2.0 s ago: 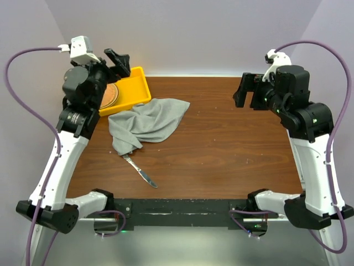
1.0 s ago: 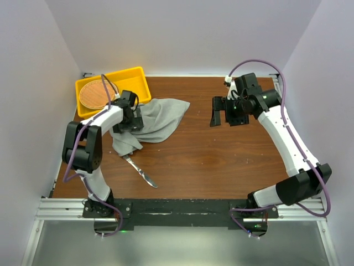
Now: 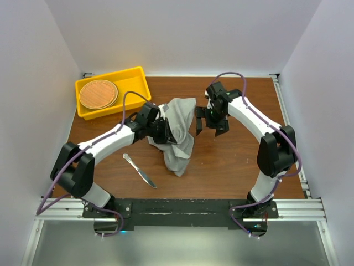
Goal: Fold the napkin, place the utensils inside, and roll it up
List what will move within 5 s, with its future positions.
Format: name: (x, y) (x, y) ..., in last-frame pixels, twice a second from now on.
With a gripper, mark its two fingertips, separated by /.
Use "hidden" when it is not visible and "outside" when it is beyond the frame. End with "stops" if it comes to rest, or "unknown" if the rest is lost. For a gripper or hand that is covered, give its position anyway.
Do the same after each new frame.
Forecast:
grey cloth napkin: (176, 134) (173, 137) (172, 137) (174, 129) (177, 119) (180, 106) (186, 115) (195, 129) (201, 134) stops
robot's left gripper: (175, 142)/(176, 142) (146, 135)/(159, 131) (139, 126)/(150, 121) (145, 124)/(148, 123) (147, 116)/(147, 116) (134, 83)/(134, 83) (121, 74)/(121, 74) (165, 67)/(173, 67) (155, 110)/(168, 111) (146, 126)/(161, 125) (136, 139)/(150, 135)
robot's right gripper: (197, 134)/(215, 135) (194, 130)/(210, 131) (187, 111)/(199, 113) (189, 109)/(197, 110) (192, 105)/(192, 105) (217, 76)/(217, 76) (242, 90)/(242, 90) (250, 97)/(250, 97) (240, 118)/(258, 120) (205, 130)/(218, 129) (206, 145)/(214, 145)

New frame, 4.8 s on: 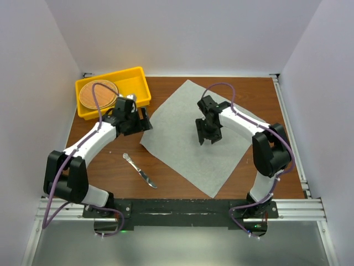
grey cloth napkin: (202, 135) (202, 135) (202, 135) (202, 135) (202, 135) (202, 135) (204, 135) (210, 134) (215, 134) stops
robot's left gripper: (137, 131)/(152, 127) (139, 140)/(148, 137) (149, 125)/(151, 125) (133, 134)/(149, 133) (145, 140)/(148, 139) (152, 131)/(152, 131) (137, 131)/(148, 132) (130, 131)/(141, 127) (134, 137)/(143, 133) (164, 143)/(169, 142) (168, 142)/(172, 141)
robot's right gripper: (201, 143)/(211, 142) (214, 148)/(223, 149) (216, 147)/(224, 148) (216, 147)/(224, 148) (216, 148)/(224, 149) (216, 148)/(224, 149) (217, 148)/(223, 148) (240, 142)/(245, 145) (176, 147)/(187, 140) (192, 142)/(203, 140) (212, 139)/(223, 138)

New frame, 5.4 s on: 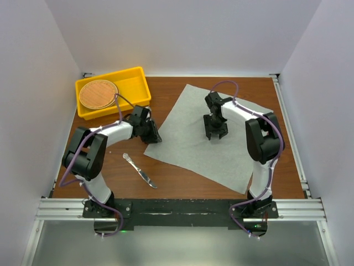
grey cloth napkin: (212, 135) (208, 134) (206, 134) (206, 134) (206, 134) (206, 134) (206, 134) (206, 134) (206, 134) (212, 133) (220, 132)
robot's left gripper: (157, 142)/(161, 140) (151, 141)/(157, 139) (154, 129)/(160, 127) (146, 121)/(154, 117) (125, 118)/(134, 114) (82, 121)/(91, 117) (81, 125)/(94, 122) (83, 124)/(96, 121) (83, 124)/(97, 120) (111, 115)/(123, 111) (123, 109)/(134, 106)
robot's right gripper: (209, 139)/(219, 138) (207, 142)/(219, 140) (218, 158)/(228, 159) (219, 164)/(231, 166) (168, 140)/(175, 136) (136, 159)/(142, 154) (135, 158)/(143, 152) (138, 158)/(144, 152) (141, 153)/(141, 153) (162, 135)/(162, 135) (225, 116)/(225, 116)

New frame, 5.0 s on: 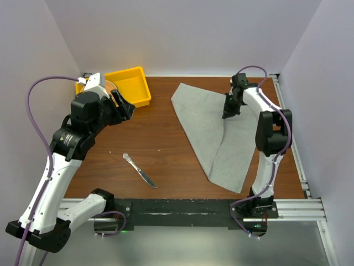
grey cloth napkin: (220, 132) (227, 127) (229, 126) (230, 125) stops
robot's left gripper: (122, 109)/(134, 106) (121, 108)/(135, 105) (119, 107)/(133, 105) (119, 107)/(134, 105) (120, 107)/(135, 104) (122, 106)/(136, 103) (122, 106)/(136, 103) (122, 106)/(136, 103) (122, 106)/(136, 103) (127, 110)/(140, 108) (132, 120)/(144, 117)
robot's right gripper: (223, 117)/(223, 117) (246, 104)/(246, 104) (255, 106)/(255, 106) (261, 105)/(261, 105) (264, 104)/(264, 104) (263, 107)/(263, 107) (264, 105)/(264, 105) (265, 105)/(265, 105) (262, 105)/(272, 110) (253, 109)/(265, 113) (204, 99)/(206, 100)

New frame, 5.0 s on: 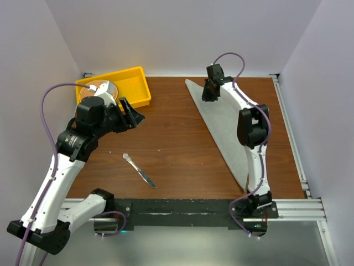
grey cloth napkin: (232, 125) (231, 125) (226, 126) (224, 128) stops
robot's left gripper: (132, 120)/(144, 117) (130, 124)/(141, 120) (138, 122)/(148, 117) (168, 104)/(170, 103) (174, 96)/(174, 96) (169, 99)/(169, 99) (168, 100)/(168, 100) (167, 98)/(169, 98) (146, 96)/(157, 93) (127, 160)/(140, 153) (131, 169)/(139, 161)
robot's right gripper: (204, 99)/(206, 100) (197, 101)/(198, 101) (183, 113)/(184, 113) (203, 117)/(209, 118) (229, 132)/(234, 134) (241, 155)/(245, 156) (243, 160)/(247, 162) (245, 164)/(250, 166) (217, 145)/(234, 146) (193, 145)/(209, 140) (194, 148)/(211, 144)

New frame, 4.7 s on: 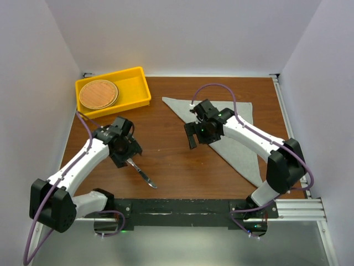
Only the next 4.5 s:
silver table knife: (141, 171) (141, 171) (141, 170) (141, 170) (141, 170) (141, 168) (153, 162) (175, 150) stops
robot's left gripper: (127, 164)/(140, 155) (132, 172)/(139, 165) (133, 174)/(138, 168) (133, 171)/(139, 164) (135, 171)/(141, 164) (140, 168)/(140, 168) (150, 159)/(150, 159) (176, 147)/(176, 147) (167, 145)/(173, 152) (122, 121)/(134, 119)
robot's right gripper: (191, 147)/(207, 143) (196, 148)/(212, 143) (198, 152)/(215, 147) (198, 152)/(215, 147) (198, 152)/(215, 147) (199, 152)/(216, 146) (213, 136)/(231, 135) (219, 131)/(238, 131) (212, 128)/(230, 125) (182, 146)/(187, 132)

